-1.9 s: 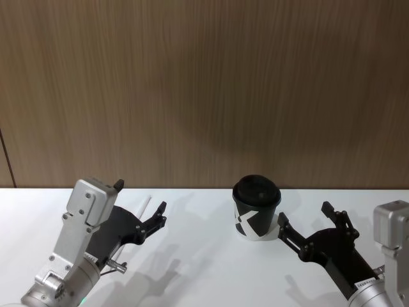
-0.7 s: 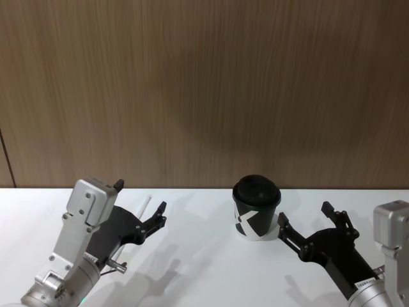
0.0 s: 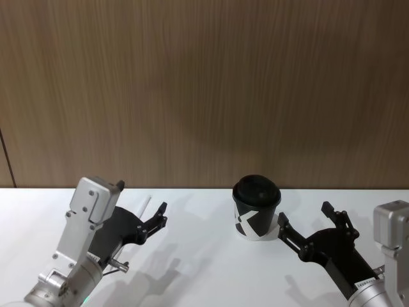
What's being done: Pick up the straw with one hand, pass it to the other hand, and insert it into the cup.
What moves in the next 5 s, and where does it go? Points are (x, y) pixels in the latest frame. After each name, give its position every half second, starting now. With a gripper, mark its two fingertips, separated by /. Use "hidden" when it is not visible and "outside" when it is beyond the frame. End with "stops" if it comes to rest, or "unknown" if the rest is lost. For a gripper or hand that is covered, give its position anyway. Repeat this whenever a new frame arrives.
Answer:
left gripper: (122, 182)/(165, 204) (108, 193)/(153, 212) (86, 205)/(131, 223) (76, 212)/(120, 228) (71, 220)/(115, 234) (75, 227)/(117, 239) (78, 232)/(120, 243) (80, 237)/(122, 249) (82, 240)/(123, 253) (83, 244)/(124, 256) (83, 248)/(124, 259)

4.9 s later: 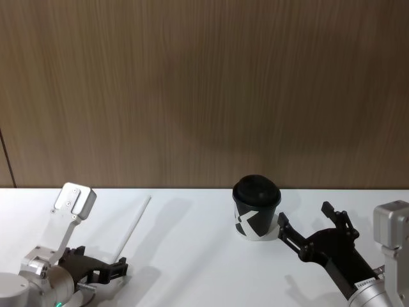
white straw: (130, 232) (130, 232) (130, 232) (130, 232) (130, 232) (129, 232) (128, 232) (125, 231) (124, 230) (127, 226) (133, 206)
left gripper: (83, 248)/(125, 258) (84, 249)/(123, 259) (87, 251)/(120, 259) (90, 252)/(118, 258) (92, 253)/(116, 258) (94, 253)/(114, 258) (96, 254)/(112, 258) (98, 255)/(108, 258) (100, 256)/(105, 257) (101, 253)/(105, 254) (103, 236)/(108, 237)

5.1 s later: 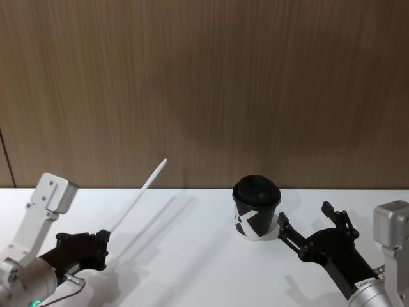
white straw: (134, 201) (155, 176) (177, 159) (193, 155) (198, 153) stops
left gripper: (104, 232)/(108, 233) (117, 210)/(122, 213) (133, 196)/(138, 200) (147, 193)/(151, 197) (151, 191)/(155, 196) stops
right gripper: (281, 215)/(325, 204) (281, 215)/(325, 204) (281, 215)/(325, 204) (281, 215)/(325, 204) (280, 210)/(323, 200) (272, 188)/(311, 186) (264, 169)/(297, 173) (249, 162)/(275, 167) (235, 155)/(252, 161) (223, 153)/(237, 159) (219, 146)/(232, 151)

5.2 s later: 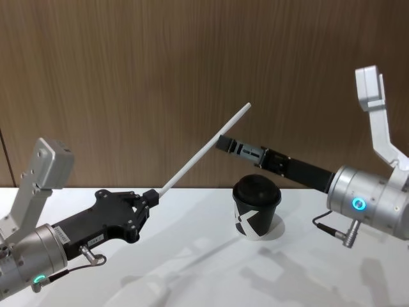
white straw: (200, 153) (200, 153) (200, 153) (200, 153) (201, 153) (201, 154) (202, 154) (209, 151) (218, 147) (226, 143) (240, 132)
left gripper: (153, 191)/(157, 196) (153, 191)/(157, 196) (153, 191)/(157, 196) (153, 191)/(157, 196) (153, 191)/(157, 196) (153, 191)/(157, 196) (153, 191)/(157, 196) (150, 188)/(162, 199) (147, 185)/(168, 204) (143, 181)/(174, 209) (142, 180)/(174, 210)
right gripper: (219, 141)/(231, 146) (218, 138)/(229, 141) (215, 133)/(226, 137) (210, 128)/(221, 133) (209, 128)/(219, 132) (212, 130)/(219, 132) (215, 131)/(219, 133) (221, 129)/(223, 129) (227, 126)/(229, 124) (233, 122)/(235, 119) (243, 113)/(246, 109)

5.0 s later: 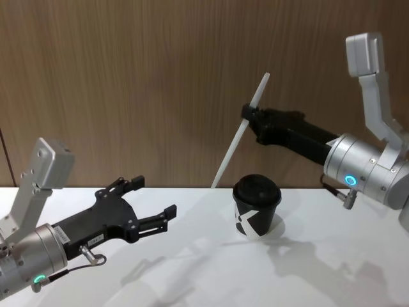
white straw: (240, 132) (255, 125) (271, 129) (282, 132) (283, 132) (279, 138) (275, 138) (273, 141) (273, 142) (273, 144) (273, 147)
right gripper: (243, 113)/(246, 109) (254, 109)/(257, 105) (269, 115)/(271, 111) (278, 119)/(280, 114) (281, 118)/(282, 113) (278, 122)/(280, 117) (273, 122)/(275, 118) (272, 125)/(273, 120) (271, 126)/(272, 122) (270, 128)/(272, 123) (270, 131)/(272, 127)

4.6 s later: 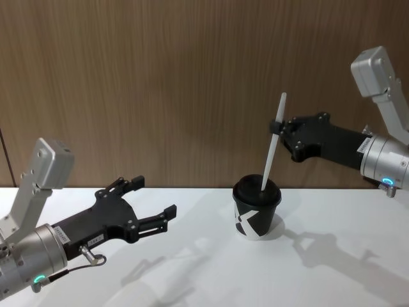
white straw: (273, 145) (273, 148) (272, 152) (269, 172) (265, 193) stops
left gripper: (142, 180)/(174, 210) (142, 180)/(174, 210) (142, 180)/(174, 210) (142, 180)/(174, 210) (142, 180)/(174, 210) (147, 159)/(182, 186) (152, 137)/(190, 163) (157, 121)/(196, 145) (160, 115)/(200, 140) stops
right gripper: (270, 128)/(272, 123) (270, 132)/(272, 127) (270, 136)/(272, 131) (263, 142)/(276, 126) (256, 148)/(280, 121) (263, 148)/(292, 122) (270, 148)/(304, 122) (273, 150)/(311, 125) (273, 154)/(310, 128) stops

